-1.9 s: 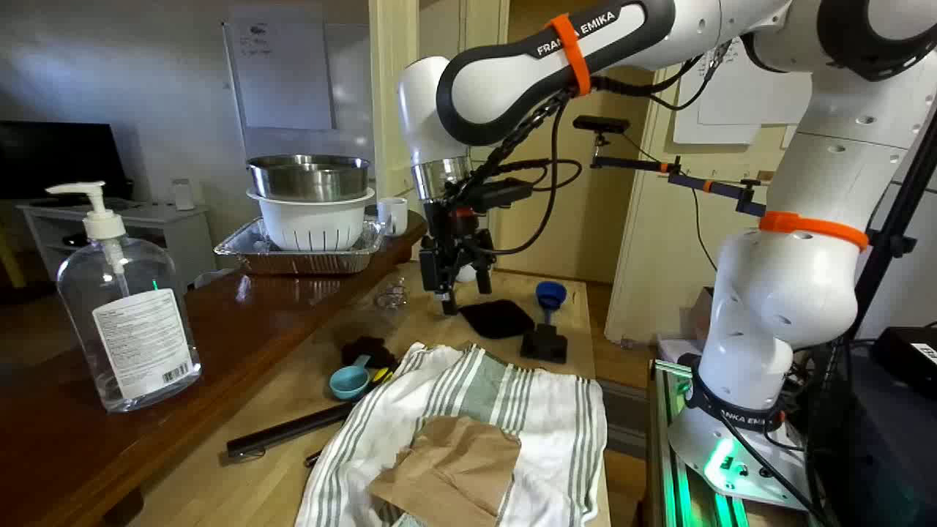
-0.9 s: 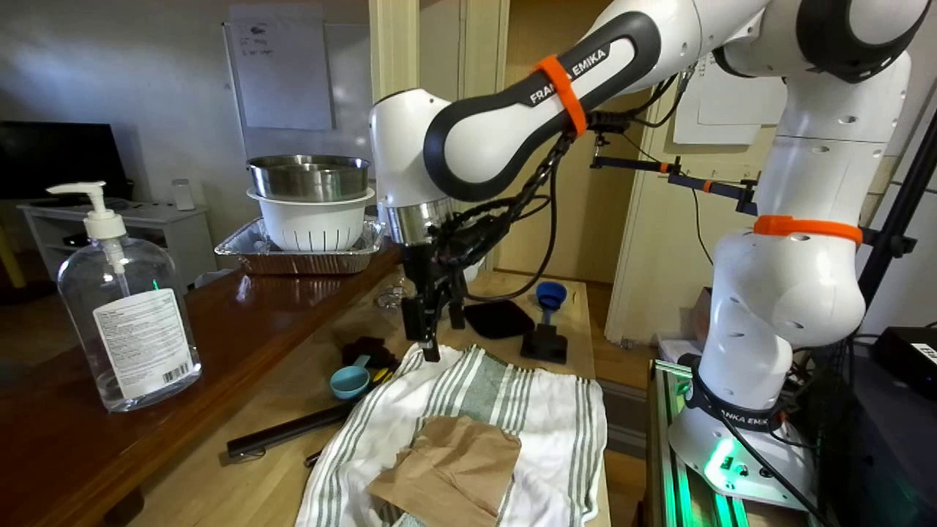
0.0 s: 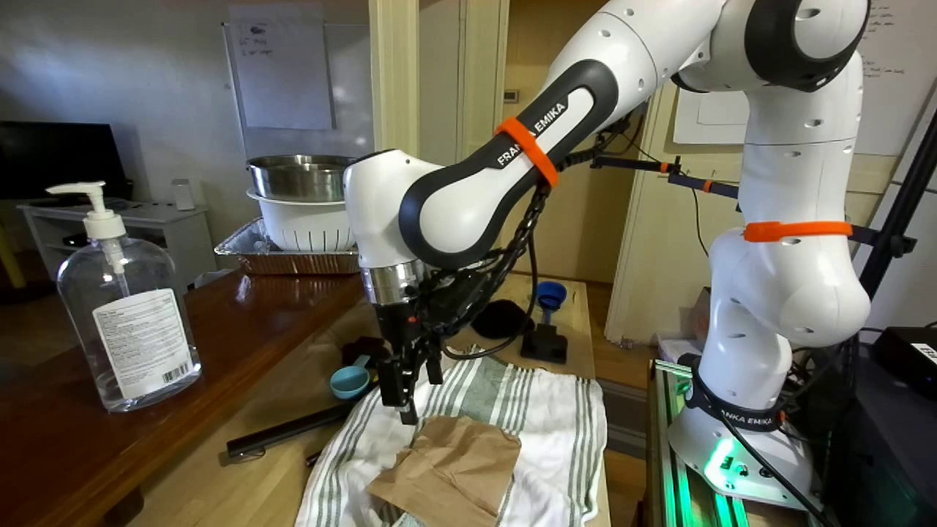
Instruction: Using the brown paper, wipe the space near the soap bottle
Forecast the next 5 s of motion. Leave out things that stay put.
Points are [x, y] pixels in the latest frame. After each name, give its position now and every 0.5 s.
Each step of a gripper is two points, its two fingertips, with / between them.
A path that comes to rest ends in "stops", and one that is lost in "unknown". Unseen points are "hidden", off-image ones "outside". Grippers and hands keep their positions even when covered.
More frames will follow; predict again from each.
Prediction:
brown paper: [451, 471] [451, 471] [451, 471] [450, 472] [453, 475] [461, 477] [470, 476] [459, 465] [442, 409] [424, 351] [403, 301]
gripper: [435, 383]/[412, 421] [434, 405]/[411, 444] [420, 433]/[397, 473] [407, 457]/[387, 490] [420, 465]/[392, 513] [432, 478]/[410, 518] [431, 497]/[424, 510] [416, 487]/[415, 488] [403, 401]/[402, 403] [388, 328]/[388, 329] [363, 299]/[363, 300]

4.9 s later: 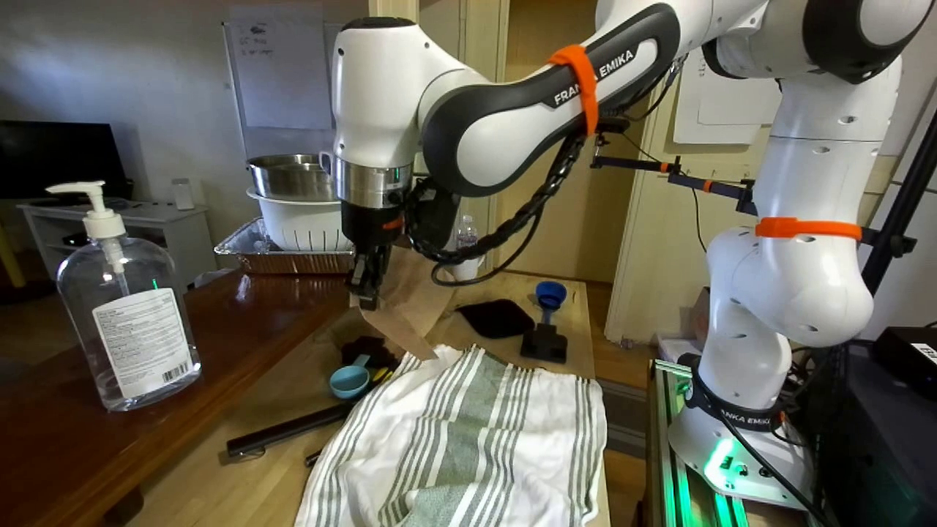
brown paper: [408, 300] [368, 309] [328, 318] [290, 326] [284, 323] [253, 320] [258, 325] [301, 312] [290, 302] [255, 315] [249, 328]
gripper: [372, 307]/[371, 308] [302, 262]/[302, 263] [257, 294]/[256, 294] [249, 334]/[248, 334] [245, 333]/[244, 334] [214, 329]/[214, 330] [213, 338]/[212, 338] [268, 320]/[267, 320] [267, 306]/[266, 307] [214, 322]/[213, 322] [199, 342]/[199, 343]

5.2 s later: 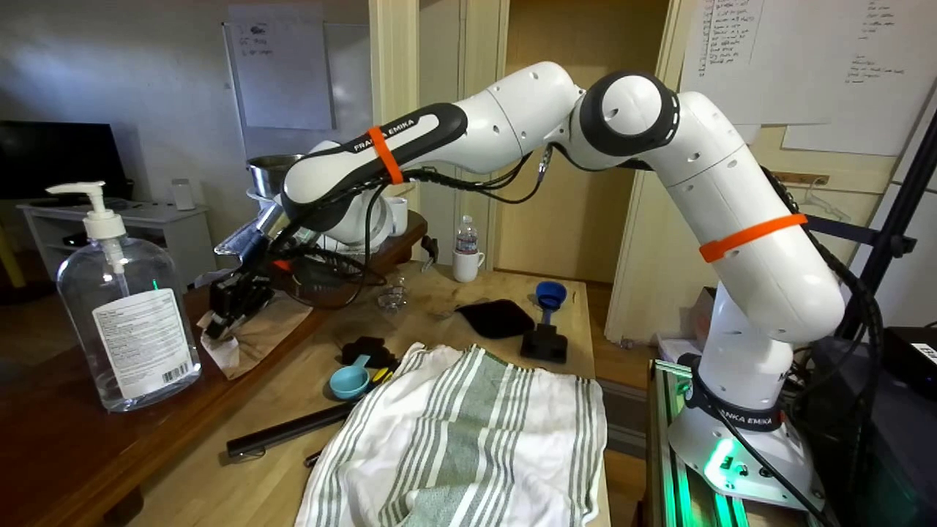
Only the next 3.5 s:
brown paper: [253, 331] [280, 316] [290, 310] [283, 309] [268, 312] [255, 315] stops
gripper: [213, 336]/[212, 337] [245, 323]/[244, 324] [260, 313]/[259, 313] [249, 312]/[248, 312] [233, 311]/[229, 312] [230, 296]/[195, 307] [240, 242]/[185, 256] [302, 228]/[249, 244]

